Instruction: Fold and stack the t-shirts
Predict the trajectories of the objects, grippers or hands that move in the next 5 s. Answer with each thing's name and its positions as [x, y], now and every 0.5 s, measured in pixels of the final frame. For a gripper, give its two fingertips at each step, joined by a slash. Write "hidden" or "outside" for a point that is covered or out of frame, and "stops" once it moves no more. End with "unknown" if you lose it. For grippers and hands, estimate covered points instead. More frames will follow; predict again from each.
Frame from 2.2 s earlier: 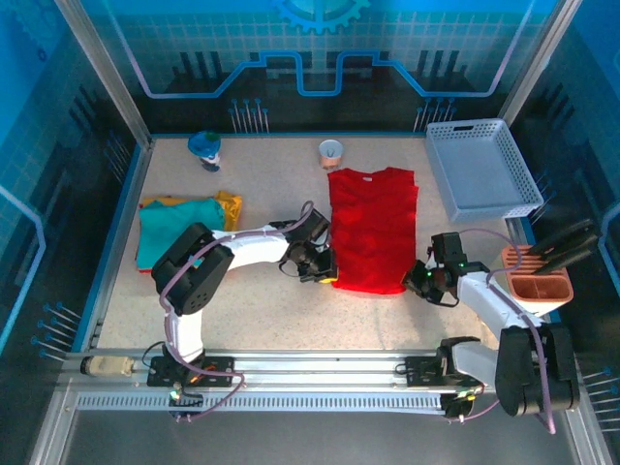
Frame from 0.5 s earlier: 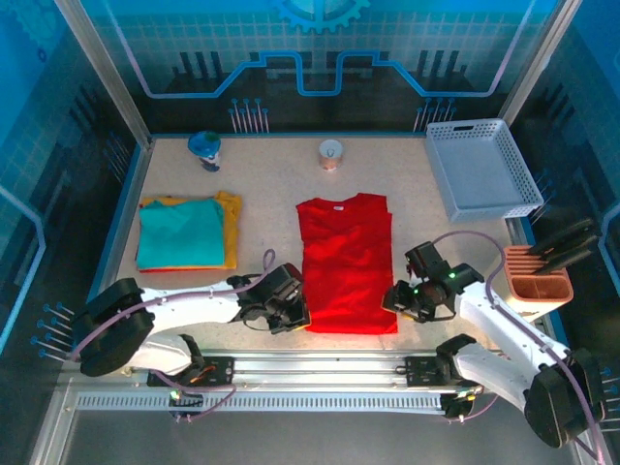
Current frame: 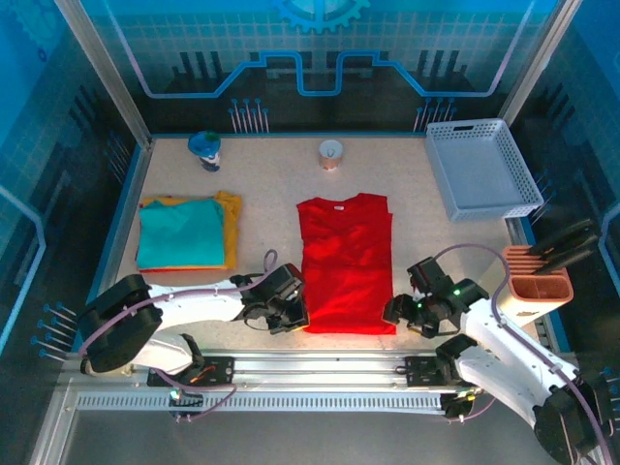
red t-shirt: [347, 264] [347, 264] [346, 267] [348, 258] [347, 242] [347, 239] [348, 235] [348, 234] [348, 232] [346, 230] [344, 228]
robot's left gripper: [305, 324]/[305, 324] [305, 324]/[305, 324] [305, 328]/[305, 328] [313, 306]/[313, 306] [311, 263]/[311, 263] [315, 235]/[315, 235] [308, 222]/[308, 222] [302, 215]/[311, 208] [302, 204]/[312, 196] [329, 220]/[337, 213] [311, 195]/[318, 187]
robot's right gripper: [388, 318]/[409, 328] [381, 326]/[393, 330] [388, 327]/[389, 327] [394, 300]/[394, 300] [392, 257]/[392, 257] [385, 229]/[386, 229] [382, 210]/[382, 210] [371, 192]/[385, 202] [359, 199]/[378, 211] [352, 246]/[368, 257] [350, 243]/[364, 252]

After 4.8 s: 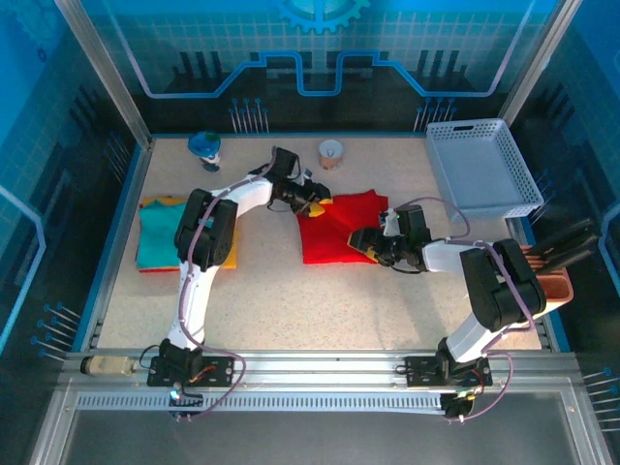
red t-shirt: [344, 228] [344, 229] [344, 229] [344, 229] [332, 229] [319, 229] [281, 232] [232, 233] [209, 225] [195, 218] [190, 219]
robot's left gripper: [324, 210]/[331, 202] [299, 203]/[308, 195] [294, 230]/[308, 225] [302, 232]/[317, 228] [307, 231]/[318, 228] [308, 229]/[309, 229] [266, 211]/[267, 211] [219, 216]/[220, 216] [200, 204]/[202, 204] [185, 195]/[186, 196] [170, 198]/[172, 199]
robot's right gripper: [350, 243]/[364, 253] [349, 240]/[365, 250] [350, 230]/[369, 239] [357, 236]/[377, 245] [359, 238]/[378, 248] [362, 238]/[381, 248] [370, 237]/[388, 249] [368, 237]/[385, 250] stops

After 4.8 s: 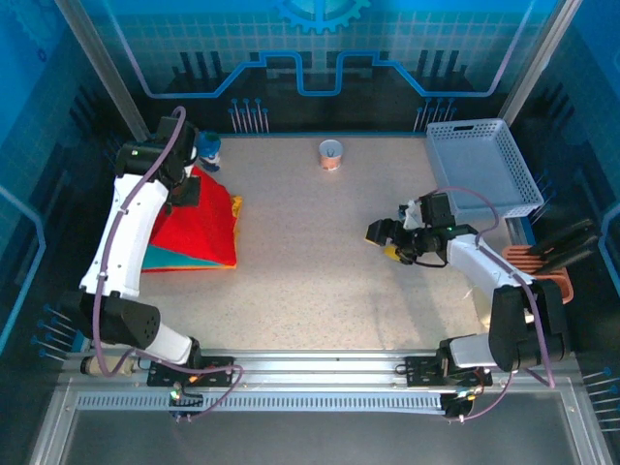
red t-shirt: [191, 218] [189, 220] [188, 223] [187, 226] [186, 227] stops
robot's left gripper: [176, 198]/[178, 199] [158, 204]/[159, 204] [139, 207]/[160, 207] [141, 208]/[177, 202] [165, 212]/[196, 202] [166, 235]/[194, 222] [167, 236]/[192, 220] [159, 213]/[190, 195] [173, 224]/[205, 214] [182, 224]/[214, 218] [194, 219]/[227, 216]
robot's right gripper: [366, 238]/[383, 251] [365, 236]/[382, 249] [365, 237]/[382, 250] [364, 238]/[382, 251] [366, 240]/[385, 252] [374, 239]/[394, 252] [379, 243]/[398, 256] [380, 243]/[399, 256] [389, 238]/[413, 250] [424, 234]/[457, 244] [423, 229]/[457, 233]

